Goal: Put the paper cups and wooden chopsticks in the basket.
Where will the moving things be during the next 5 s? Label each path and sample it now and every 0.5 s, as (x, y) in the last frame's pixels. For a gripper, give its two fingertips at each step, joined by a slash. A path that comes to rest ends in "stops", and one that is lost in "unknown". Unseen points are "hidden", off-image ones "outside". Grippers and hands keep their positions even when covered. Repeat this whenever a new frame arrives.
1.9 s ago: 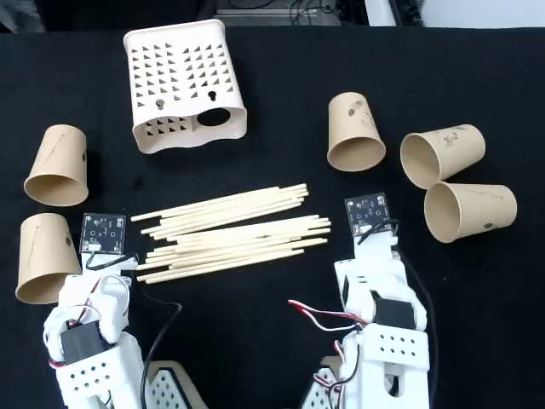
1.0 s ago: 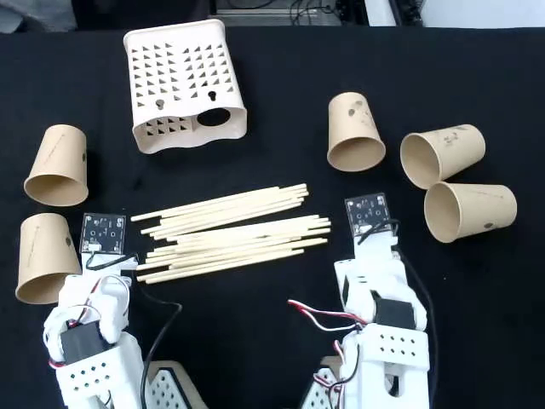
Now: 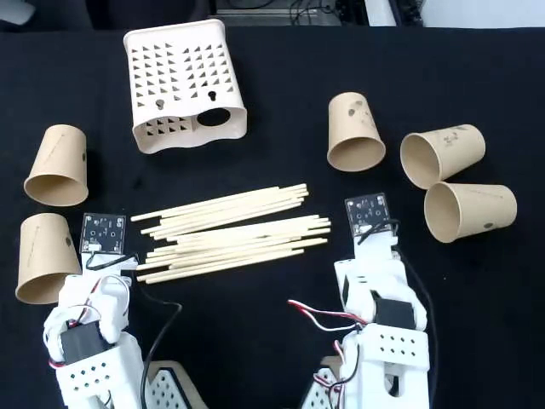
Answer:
left gripper: (111, 256)/(119, 256) (111, 256)/(119, 256) (108, 252)/(120, 252) (94, 232)/(125, 227) (87, 206)/(133, 200) (92, 176)/(141, 173) (102, 155)/(151, 147) (108, 149)/(157, 142) (109, 150)/(158, 147) (112, 152)/(160, 150) (117, 155)/(161, 153)

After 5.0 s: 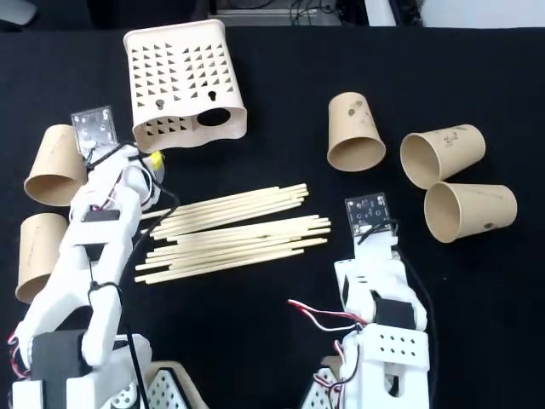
beige perforated plastic basket: (185, 87) (185, 87) (185, 87) (185, 87) (185, 87) (184, 85) (185, 96) (189, 118) (200, 140) (203, 152) (214, 126)
left gripper: (117, 155)/(161, 153) (116, 170)/(160, 173) (100, 186)/(144, 180) (96, 197)/(141, 186) (101, 204)/(138, 192) (102, 208)/(137, 195) stops
right gripper: (368, 242)/(376, 241) (359, 242)/(369, 240) (320, 226)/(344, 210) (276, 167)/(312, 133) (245, 140)/(280, 109) (231, 131)/(252, 107) (230, 141)/(243, 123) (235, 163)/(246, 149) (237, 177)/(246, 159) (227, 127)/(234, 112) (249, 93)/(259, 83)

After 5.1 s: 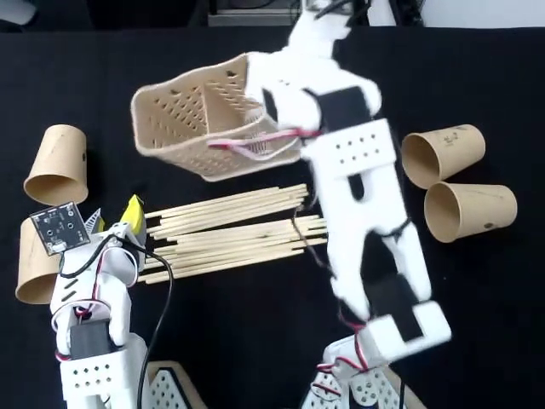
beige perforated plastic basket: (217, 119) (209, 124) (202, 128) stops
right gripper: (255, 87)/(266, 78) (252, 96)/(267, 87) (249, 105)/(269, 95) (272, 124)/(290, 105) (381, 208)/(437, 185) (428, 249)/(499, 234) (434, 234)/(496, 219) (436, 225)/(496, 204) (446, 221)/(500, 202) (449, 214)/(503, 193) (448, 216)/(489, 199)

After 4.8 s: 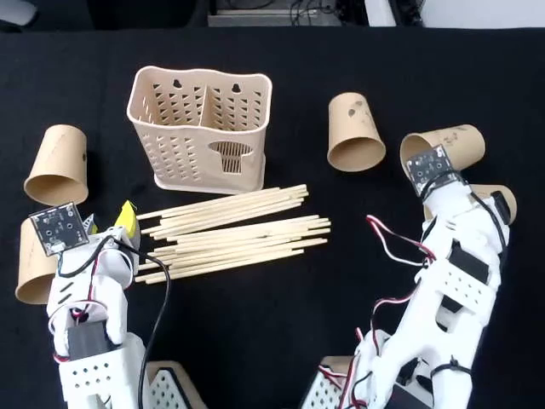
brown paper cup: (468, 211) (466, 211) (450, 216) (390, 198) (296, 107) (259, 88) (230, 77) (231, 97) (232, 113) stops
right gripper: (446, 216)/(498, 193) (452, 215)/(475, 208) (443, 216)/(456, 216) (409, 204)/(423, 209) (324, 106)/(339, 107) (287, 83)/(301, 84) (257, 68)/(270, 69) (255, 85)/(269, 85) (256, 99)/(272, 95) (295, 114)/(321, 100) (409, 173)/(458, 157)

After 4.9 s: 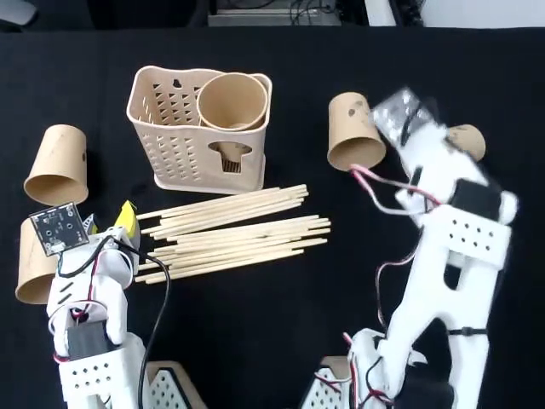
brown paper cup: (442, 155) (442, 154) (443, 153) (442, 150) (442, 145) (441, 140) (441, 139) (449, 151) (443, 130) (301, 106) (223, 88)
right gripper: (407, 174)/(456, 157) (416, 171)/(469, 159) (425, 169)/(483, 161) (428, 167)/(488, 160) (428, 165)/(488, 156) (428, 164)/(487, 152) (433, 150)/(473, 140) (450, 155)/(463, 153) (464, 135)/(479, 126) (328, 107)/(339, 89) (249, 80)/(258, 63)

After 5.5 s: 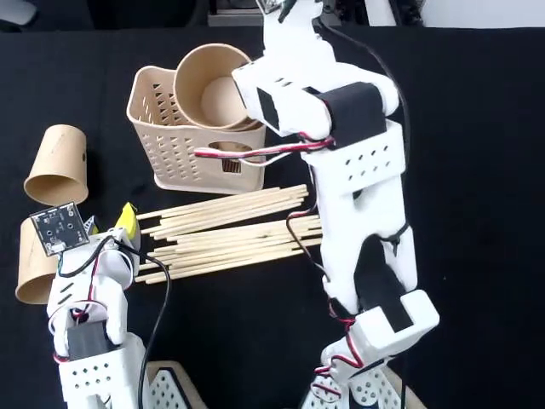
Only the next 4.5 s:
brown paper cup: (220, 92) (231, 95) (231, 101) (231, 106) stops
brown paper cup: (355, 133) (355, 133) (355, 133) (355, 133) (355, 133) (355, 133) (355, 133) (345, 133) (343, 158) (361, 142)
right gripper: (243, 84)/(254, 70) (254, 87)/(266, 75) (294, 110)/(318, 92) (335, 134)/(371, 108) (354, 145)/(398, 117) (359, 149)/(407, 121) (364, 153)/(417, 125) (353, 150)/(371, 140) (353, 158)/(364, 150) (377, 136)/(390, 126)

